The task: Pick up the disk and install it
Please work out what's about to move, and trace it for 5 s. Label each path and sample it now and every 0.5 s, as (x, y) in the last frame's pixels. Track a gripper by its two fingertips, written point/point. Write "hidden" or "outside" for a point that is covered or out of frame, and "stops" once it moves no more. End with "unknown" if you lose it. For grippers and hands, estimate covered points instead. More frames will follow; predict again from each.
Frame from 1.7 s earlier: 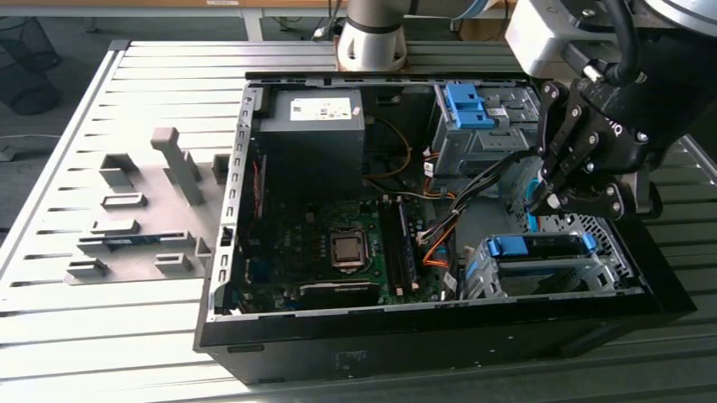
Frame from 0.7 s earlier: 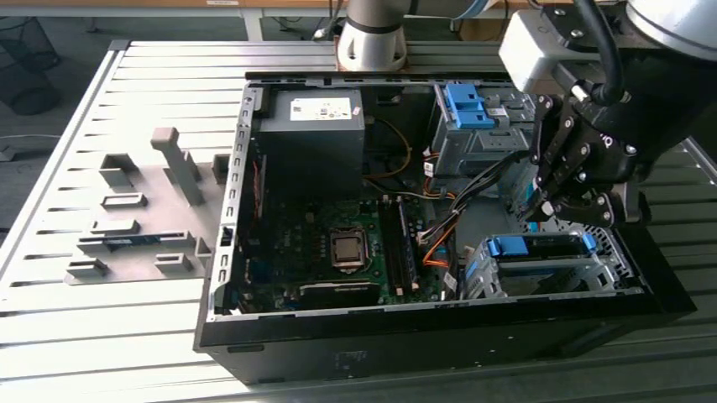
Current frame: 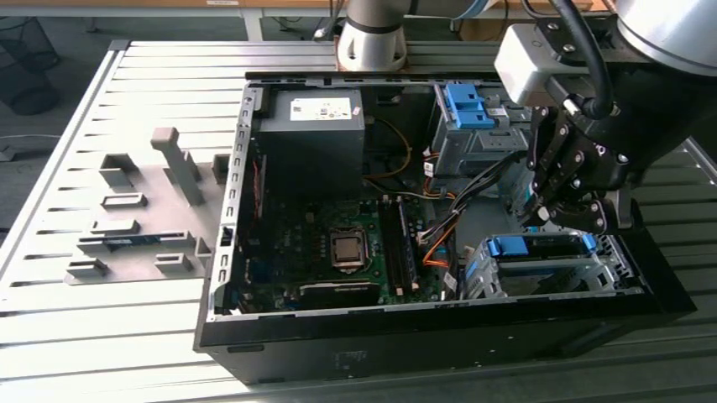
gripper: (531, 219)/(531, 220) (531, 219)/(531, 220) (531, 219)/(531, 220) (543, 219)/(543, 219) (564, 218)/(565, 219) (580, 215)/(581, 216) (576, 207)/(577, 208) (576, 207)/(577, 208) (574, 202)/(577, 209) (568, 194)/(574, 207) (566, 193)/(572, 205)

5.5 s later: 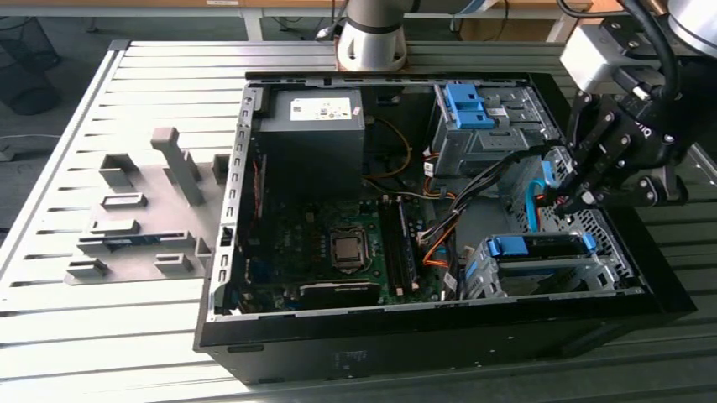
gripper: (567, 194)/(574, 206) (566, 196)/(573, 209) (563, 196)/(570, 209) (562, 198)/(566, 205) (563, 201)/(566, 206) (569, 213)/(572, 218) (568, 215)/(571, 220) (566, 218)/(569, 223) (567, 225)/(570, 230) stops

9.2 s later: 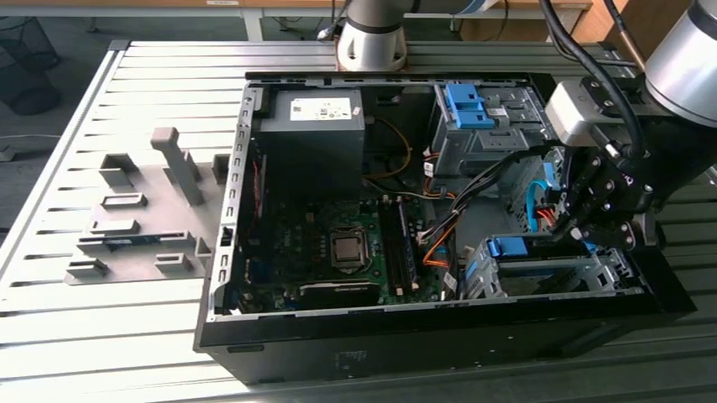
gripper: (562, 235)/(565, 240) (563, 230)/(568, 241) (568, 225)/(573, 237) (570, 230)/(571, 231) (570, 230)/(571, 231) (571, 230)/(571, 231) (571, 230)/(571, 231) (573, 227)/(573, 227) stops

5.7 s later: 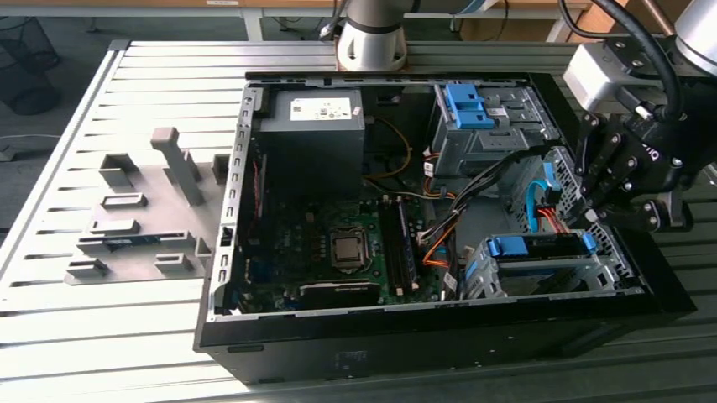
gripper: (577, 222)/(577, 223) (580, 219)/(580, 220) (580, 219)/(580, 220) (575, 220)/(575, 220) (564, 220)/(564, 221) (554, 221)/(554, 221) (553, 221)/(553, 221) (551, 221)/(552, 222) stops

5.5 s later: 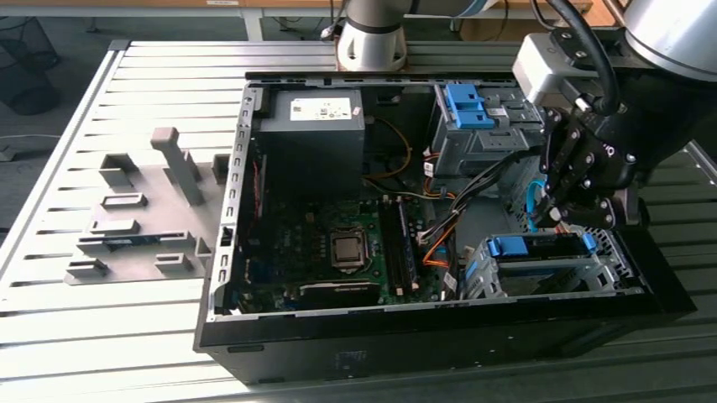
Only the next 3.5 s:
gripper: (543, 222)/(543, 222) (540, 222)/(540, 222) (538, 222)/(538, 222) (537, 222)/(537, 222) (535, 222)/(535, 223) (518, 223)/(518, 224) stops

